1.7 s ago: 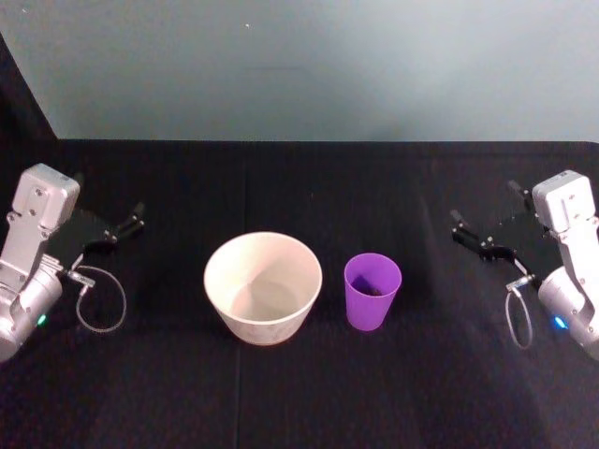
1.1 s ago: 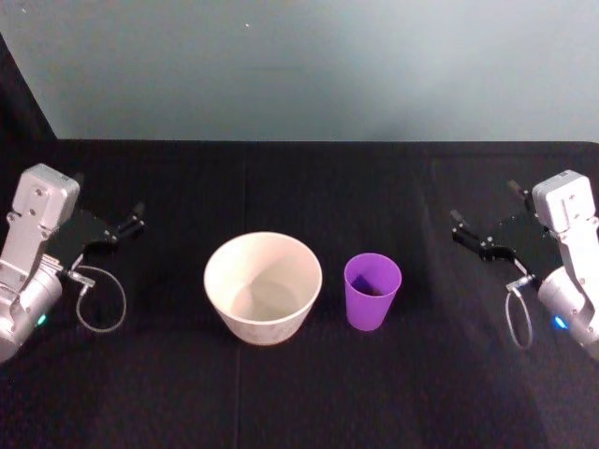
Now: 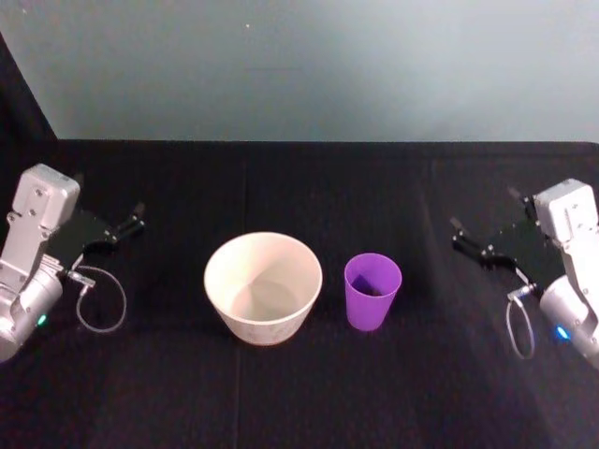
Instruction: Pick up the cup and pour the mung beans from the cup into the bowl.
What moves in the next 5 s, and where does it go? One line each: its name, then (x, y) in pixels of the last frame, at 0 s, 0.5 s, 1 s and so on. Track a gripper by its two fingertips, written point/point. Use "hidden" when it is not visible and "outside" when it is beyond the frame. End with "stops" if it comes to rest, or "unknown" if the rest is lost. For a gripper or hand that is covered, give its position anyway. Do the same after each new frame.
purple plastic cup: (372, 290) (372, 290) (372, 290) (372, 290) (372, 290) (372, 290) (372, 290) (372, 279) (376, 246) (377, 218) (375, 211)
robot's right gripper: (455, 227)/(509, 197) (440, 276)/(492, 244) (397, 316)/(443, 278) (366, 321)/(411, 281) (350, 313)/(393, 275) (340, 304)/(384, 269) (339, 304)/(382, 269) (343, 299)/(376, 273) (350, 258)/(382, 232) (350, 221)/(382, 197) (348, 221)/(380, 197)

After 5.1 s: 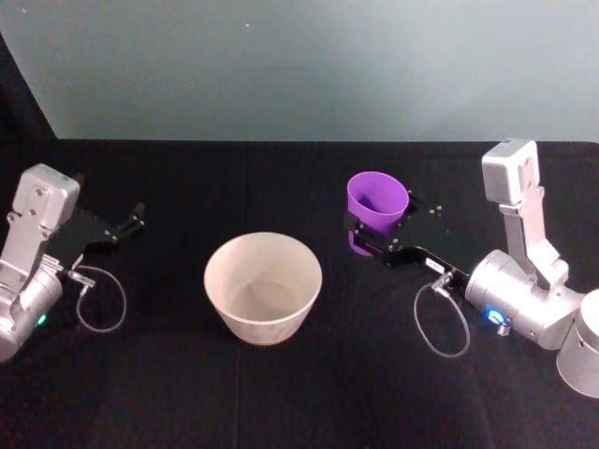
purple plastic cup: (375, 211) (375, 211) (375, 211) (375, 211) (375, 211) (375, 211) (375, 211) (375, 211) (375, 211) (365, 214) (346, 219)
robot's right gripper: (348, 221)/(380, 197) (348, 221)/(381, 196) (348, 221)/(381, 196) (348, 221)/(381, 196) (348, 221)/(381, 196) (348, 221)/(381, 196) (348, 221)/(381, 196) (348, 221)/(381, 196) (348, 221)/(381, 196) (348, 221)/(380, 196) (324, 239)/(353, 203)

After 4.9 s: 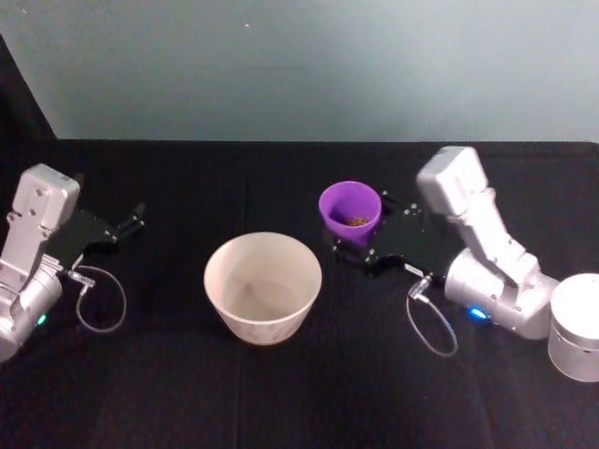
purple plastic cup: (351, 218) (327, 221) (307, 223) (296, 224) (290, 228) (290, 231) (285, 237) stops
mung beans: (355, 227) hidden hidden (304, 231) (296, 238) (290, 242) (283, 250) (272, 254) (269, 261) (265, 281) (265, 292)
robot's right gripper: (328, 235)/(358, 202) (311, 243)/(335, 201) (297, 244)/(311, 199) (290, 244)/(295, 199) (286, 247)/(285, 202) (287, 250)/(281, 207) (284, 254)/(273, 214) (285, 253)/(269, 214) stops

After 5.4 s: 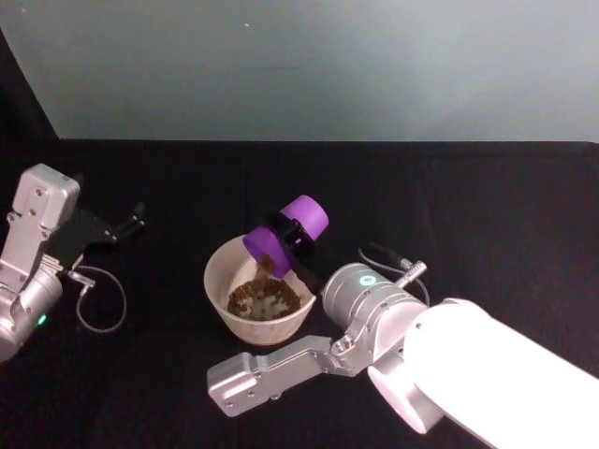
purple plastic cup: (285, 237) (284, 232) (284, 228) (295, 217) (324, 196) (349, 211) (366, 229) (368, 243) (367, 247) (364, 252) (363, 254)
robot's right gripper: (287, 253)/(265, 219) (289, 251)/(263, 221) (287, 250)/(259, 222) (283, 232)/(279, 190) (310, 219)/(333, 176) (331, 220)/(365, 188) (341, 242)/(374, 220) (341, 251)/(372, 232) (341, 253)/(373, 233) (333, 259)/(372, 234) (332, 230)/(377, 200)

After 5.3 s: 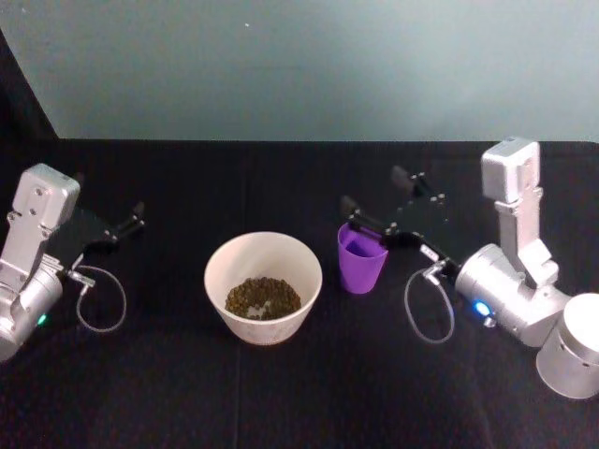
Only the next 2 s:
robot's right gripper: (349, 203)/(398, 174) (419, 204)/(473, 183) (433, 225)/(488, 205) stops

